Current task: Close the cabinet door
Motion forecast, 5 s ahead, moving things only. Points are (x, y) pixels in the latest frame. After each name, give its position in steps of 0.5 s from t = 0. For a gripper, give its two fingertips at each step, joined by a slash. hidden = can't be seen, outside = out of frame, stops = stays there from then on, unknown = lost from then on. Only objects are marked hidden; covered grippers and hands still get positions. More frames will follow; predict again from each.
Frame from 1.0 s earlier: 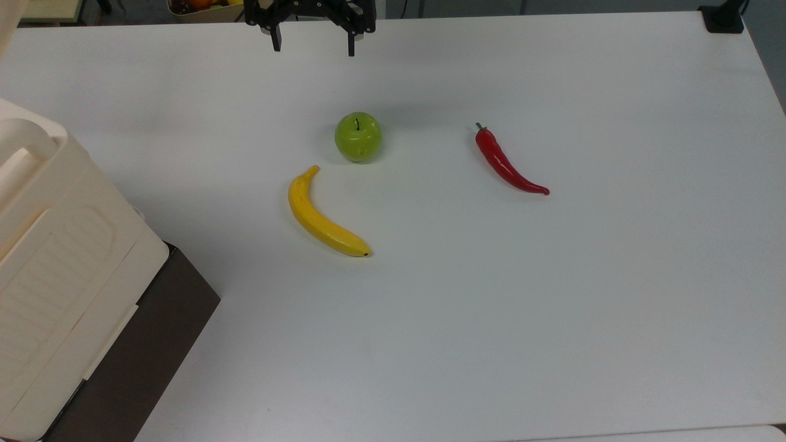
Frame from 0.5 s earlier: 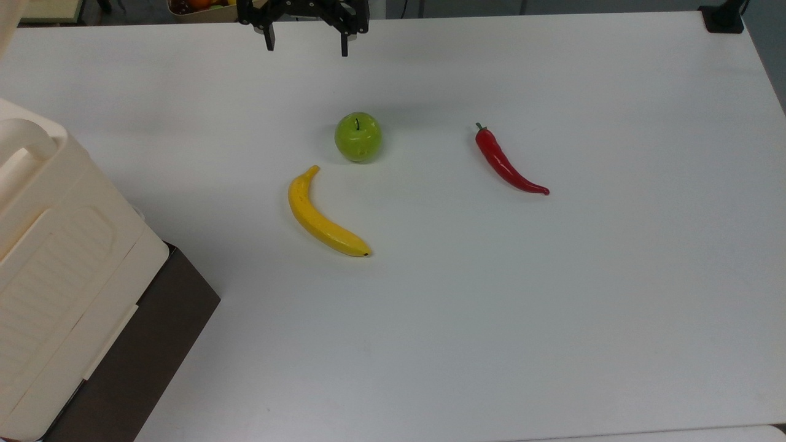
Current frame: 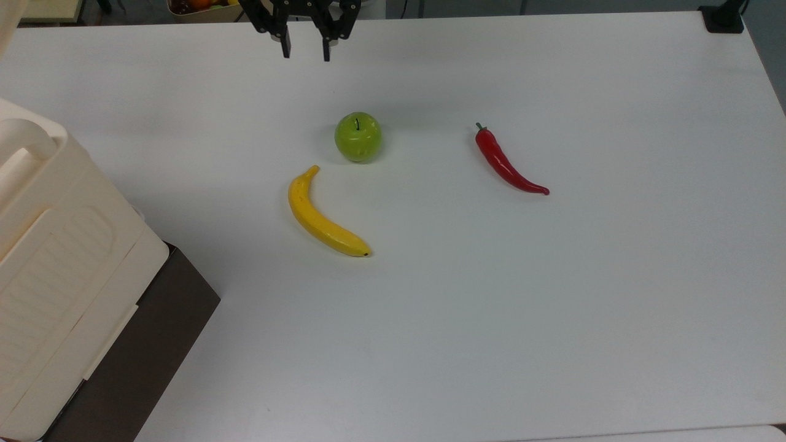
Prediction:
cream plastic cabinet door: (6, 21) (6, 21) (6, 21) (6, 21) (6, 21) (6, 21) (10, 24) (30, 38) (72, 71) (79, 150) hidden
gripper: (287, 65)/(327, 68) (296, 65)/(297, 65) (226, 41)/(226, 41) outside outside outside outside outside (52, 31)/(52, 31) (32, 117)/(32, 117) (71, 135)/(72, 135)

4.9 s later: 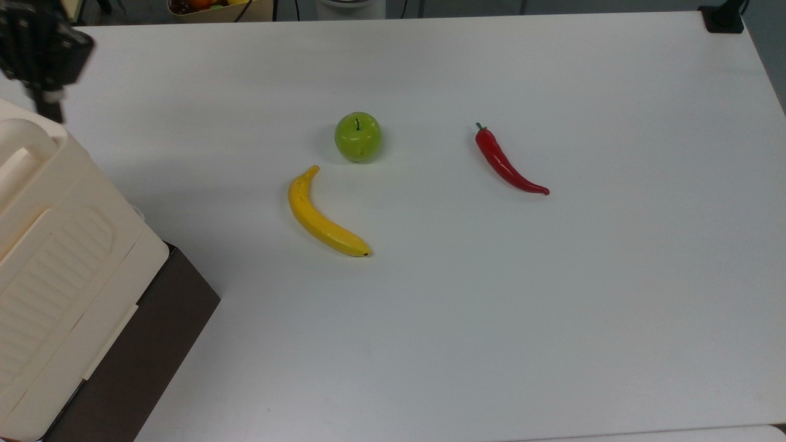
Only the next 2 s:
gripper: (48, 128)/(49, 128) (194, 132)/(195, 132) (298, 80)/(299, 80) (323, 64)/(333, 64) (285, 52)/(349, 57)

